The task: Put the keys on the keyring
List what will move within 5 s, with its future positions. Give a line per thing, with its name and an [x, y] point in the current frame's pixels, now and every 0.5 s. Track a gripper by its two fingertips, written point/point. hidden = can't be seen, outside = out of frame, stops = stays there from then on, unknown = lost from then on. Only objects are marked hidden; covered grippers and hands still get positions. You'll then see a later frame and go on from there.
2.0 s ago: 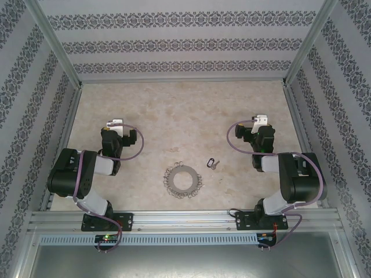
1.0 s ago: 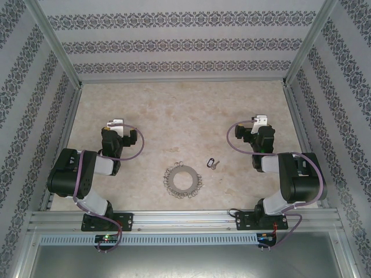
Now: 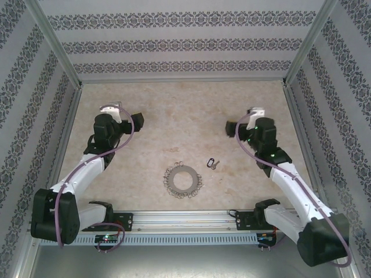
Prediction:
metal disc with keyrings: [183, 180] [183, 180] [183, 180] [183, 180] [183, 180] [183, 180] [183, 180] [183, 180] [183, 180] [178, 175] [168, 165]
robot's left gripper: [121, 115]/[140, 114] [154, 144]/[167, 145] [156, 150]/[167, 152] [155, 148]/[166, 150] [155, 147]/[166, 150] [155, 147]/[166, 150] [154, 147]/[166, 150] [154, 147]/[165, 149] [154, 147]/[165, 149] [157, 145]/[165, 148] [169, 147]/[174, 154]
robot's right gripper: [230, 121]/[251, 121] [203, 168]/[218, 163] [195, 171]/[204, 166] [197, 176]/[203, 173] [198, 175]/[201, 173] [197, 175]/[201, 173] [198, 175]/[201, 173] [198, 177]/[201, 175] [200, 178]/[201, 177] [192, 169]/[192, 169] [181, 158]/[181, 158]

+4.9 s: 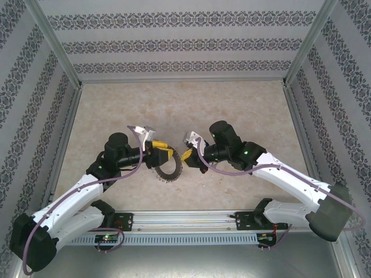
metal disc with keyrings: [168, 164] [170, 166] [172, 167] [174, 169] [176, 172] [179, 172] [182, 173] stops
robot's left gripper: [168, 146]/[173, 152] [169, 148]/[171, 157] [178, 157]/[178, 164] [180, 156]/[181, 164] [183, 156]/[184, 163] [185, 159]/[185, 161] [183, 161]/[183, 161] stops
robot's right gripper: [182, 160]/[182, 160] [185, 156]/[185, 156] [187, 158]/[187, 158] [186, 160]/[186, 160] [186, 161]/[186, 161] [187, 161]/[187, 161] [190, 164]/[191, 156] [191, 162]/[192, 155] [186, 167]/[187, 160] [184, 166]/[185, 161] [184, 163]/[184, 163]

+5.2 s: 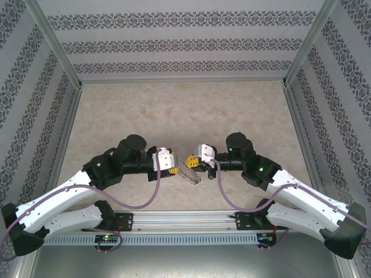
metal disc with keyrings: [186, 171] [184, 175] [183, 175] [181, 176] [180, 177] [180, 178] [181, 177] [183, 178] stops
robot's left gripper: [177, 159]/[178, 169] [181, 160]/[182, 166] [181, 164]/[181, 165] [181, 166]/[181, 166] [182, 165]/[182, 166] [182, 167]/[182, 167] [182, 166]/[182, 167] [181, 164]/[181, 168] [182, 168]/[182, 168] stops
robot's right gripper: [186, 163]/[186, 163] [183, 165]/[183, 165] [182, 164]/[182, 164] [187, 167]/[187, 160] [187, 168]/[188, 163] [185, 169]/[185, 165] [183, 168]/[183, 166] [183, 166]/[183, 166] [184, 169]/[184, 169] [188, 173]/[189, 162] [207, 151]/[214, 145]

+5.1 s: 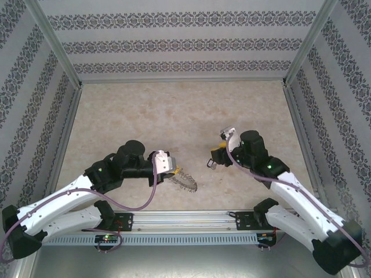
key with black tag: [213, 164] [213, 164] [213, 164] [213, 164] [213, 164] [209, 164] [195, 160] [189, 167] [185, 174] stops
robot's right gripper: [211, 151]/[218, 146] [209, 159]/[216, 157] [208, 163]/[213, 160] [208, 168]/[212, 165] [208, 168]/[211, 166] [210, 166]/[210, 166] [192, 158]/[192, 158] [186, 165]/[186, 165] [185, 168]/[185, 168] stops

